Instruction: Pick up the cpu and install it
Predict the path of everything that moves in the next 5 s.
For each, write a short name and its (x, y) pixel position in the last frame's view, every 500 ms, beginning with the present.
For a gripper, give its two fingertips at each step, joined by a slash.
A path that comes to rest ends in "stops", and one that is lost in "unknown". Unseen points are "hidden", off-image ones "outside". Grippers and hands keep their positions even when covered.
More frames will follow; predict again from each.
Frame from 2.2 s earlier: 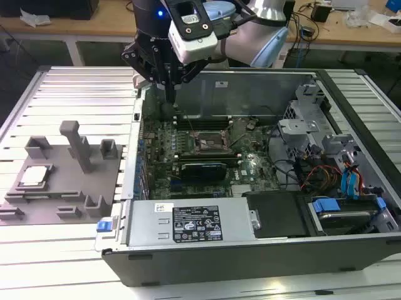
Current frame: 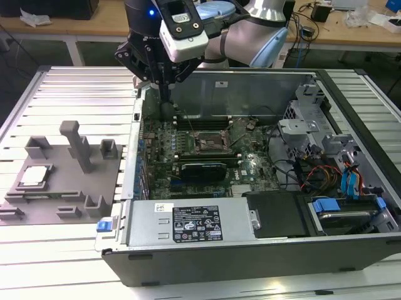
gripper: (166, 100)/(166, 100) (165, 100)/(164, 100) (163, 100)/(163, 100) (162, 100)/(161, 100) (159, 100)/(158, 100) (153, 100)/(153, 100) (151, 100)/(151, 100) (149, 100)/(149, 100) (147, 100)/(146, 100) (141, 100)/(140, 100) (136, 100)/(135, 100)

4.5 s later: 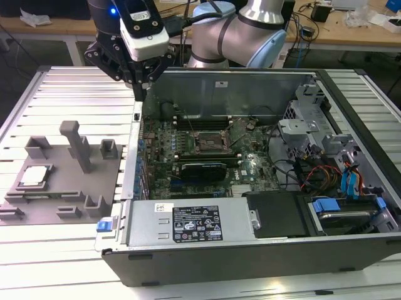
gripper: (141, 100)/(140, 100) (136, 100)/(135, 100) (131, 100)/(131, 100) (126, 100)/(126, 100) (121, 100)/(120, 100) (114, 100)/(113, 100) (107, 100)/(106, 100) (98, 100)/(97, 100) (90, 100)/(90, 100) (83, 100)/(82, 100) (72, 99)/(71, 99)

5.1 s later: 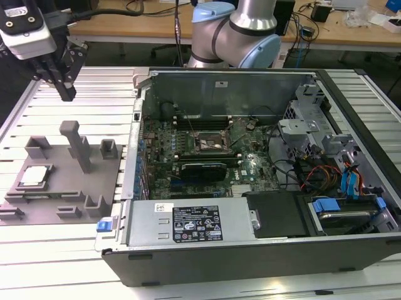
gripper: (70, 99)/(70, 99) (63, 100)/(63, 100) (58, 101)/(57, 101) (52, 107)/(52, 107) (49, 112)/(48, 112) (43, 116)/(43, 116) (40, 117)/(40, 117) (39, 118)/(38, 118) (38, 122)/(37, 122) (34, 127)/(34, 127) (32, 131)/(32, 131)

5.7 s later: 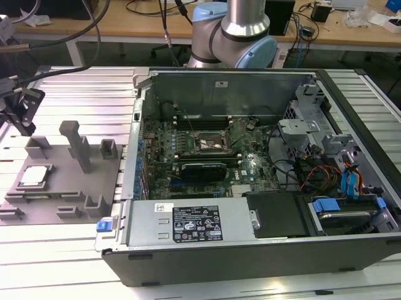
gripper: (31, 134)/(30, 134) (31, 134)/(30, 134) (31, 134)/(30, 134) (28, 136)/(28, 136) (26, 140)/(25, 140) (26, 146)/(25, 146) (26, 152)/(26, 152) (27, 159)/(27, 159) (28, 162)/(28, 162) (28, 166)/(28, 166) (30, 169)/(29, 169)

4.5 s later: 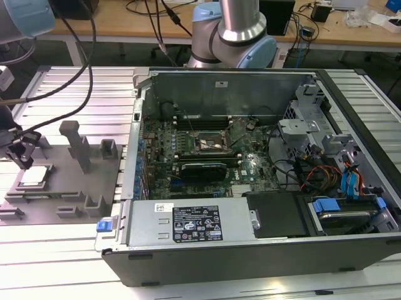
gripper: (28, 166)/(28, 166) (30, 169)/(29, 169) (32, 173)/(32, 173) (33, 174)/(33, 174) (33, 174)/(33, 174) (33, 174)/(33, 174) (39, 174)/(28, 174) (44, 173)/(21, 173) (46, 173)/(19, 173) stops

